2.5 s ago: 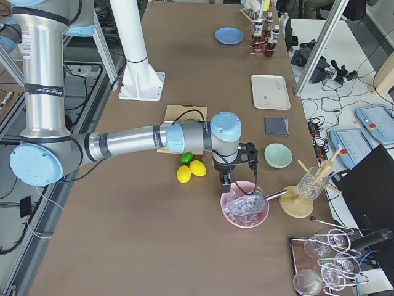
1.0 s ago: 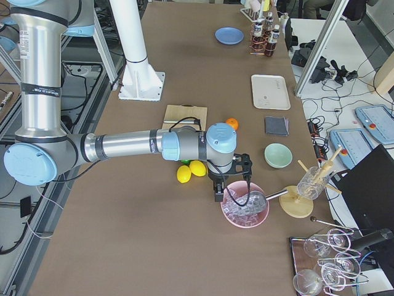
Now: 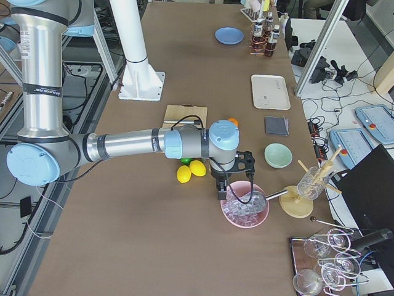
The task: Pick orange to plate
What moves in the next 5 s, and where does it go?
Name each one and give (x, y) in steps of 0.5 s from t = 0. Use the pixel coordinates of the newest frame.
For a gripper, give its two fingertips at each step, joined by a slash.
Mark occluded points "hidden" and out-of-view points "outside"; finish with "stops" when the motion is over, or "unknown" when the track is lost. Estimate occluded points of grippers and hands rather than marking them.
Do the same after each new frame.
robot's left gripper: outside outside outside outside outside outside outside outside outside outside (237, 6)/(234, 11)

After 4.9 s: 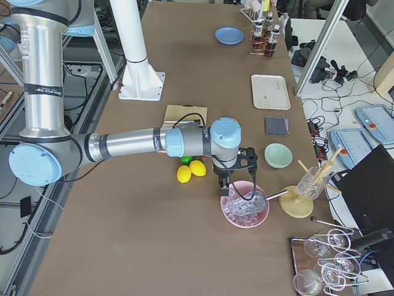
blue plate: (229, 36) (229, 36) (229, 36) (228, 36) (226, 37) (224, 38) (227, 41) (230, 44) (226, 56) (216, 72) (209, 86)
robot's left gripper: (237, 3)/(234, 8) (233, 20)/(230, 24) (230, 24)/(228, 28) (228, 27)/(225, 30) (225, 30)/(223, 33) (225, 33)/(225, 34) (228, 32)/(228, 32) (233, 33)/(233, 33) (225, 54)/(225, 54) (213, 69)/(213, 69) (208, 78)/(208, 78)
robot's right gripper: (222, 170)/(224, 192) (223, 168)/(225, 190) (224, 167)/(226, 188) (224, 167)/(227, 188) (224, 167)/(226, 188) (225, 167)/(227, 188) (225, 165)/(227, 187) (234, 152)/(236, 172) (240, 130)/(241, 148) (242, 114)/(241, 130) (239, 111)/(238, 126)

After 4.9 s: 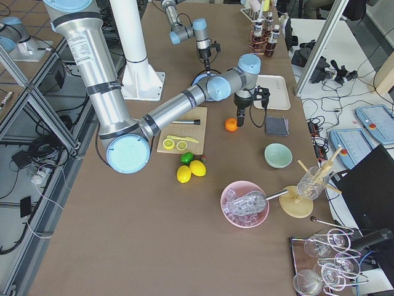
orange: (231, 125) (231, 125) (231, 125) (231, 125) (231, 125) (232, 122) (234, 117) (236, 111) (227, 91) (217, 84) (214, 84)
robot's left gripper: (208, 77)/(208, 77) (211, 77)/(211, 78) (216, 70)/(217, 74) (223, 63)/(224, 67) (229, 58)/(229, 63) (230, 56)/(230, 62) (231, 56)/(231, 61) (237, 49)/(235, 56) (242, 38)/(239, 45) (242, 30)/(239, 38) (240, 28)/(238, 36)
robot's right gripper: (240, 111)/(239, 126) (237, 111)/(237, 125) (234, 110)/(234, 123) (235, 108)/(235, 121) (235, 113)/(235, 126) (232, 116)/(231, 128) (232, 119)/(232, 129) (236, 107)/(236, 116) (228, 84)/(227, 93) (216, 78)/(216, 86) (213, 81)/(213, 88)

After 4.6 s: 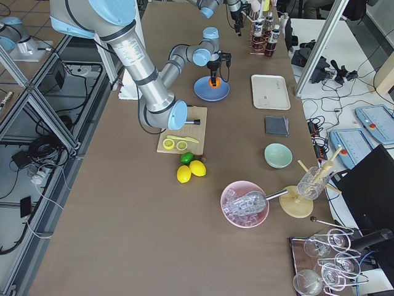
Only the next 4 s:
robot's left gripper: (241, 29)/(239, 37) (240, 28)/(238, 36) (240, 29)/(239, 36) (240, 28)/(238, 36) (240, 18)/(238, 26) (238, 2)/(235, 10) outside/(230, 1) outside outside
robot's right gripper: (215, 79)/(214, 86) (213, 82)/(213, 89) (213, 83)/(213, 91) (215, 80)/(214, 89) (222, 72)/(220, 81) (234, 104)/(237, 116) (235, 142)/(241, 159) (228, 178)/(234, 197) (229, 189)/(233, 210)

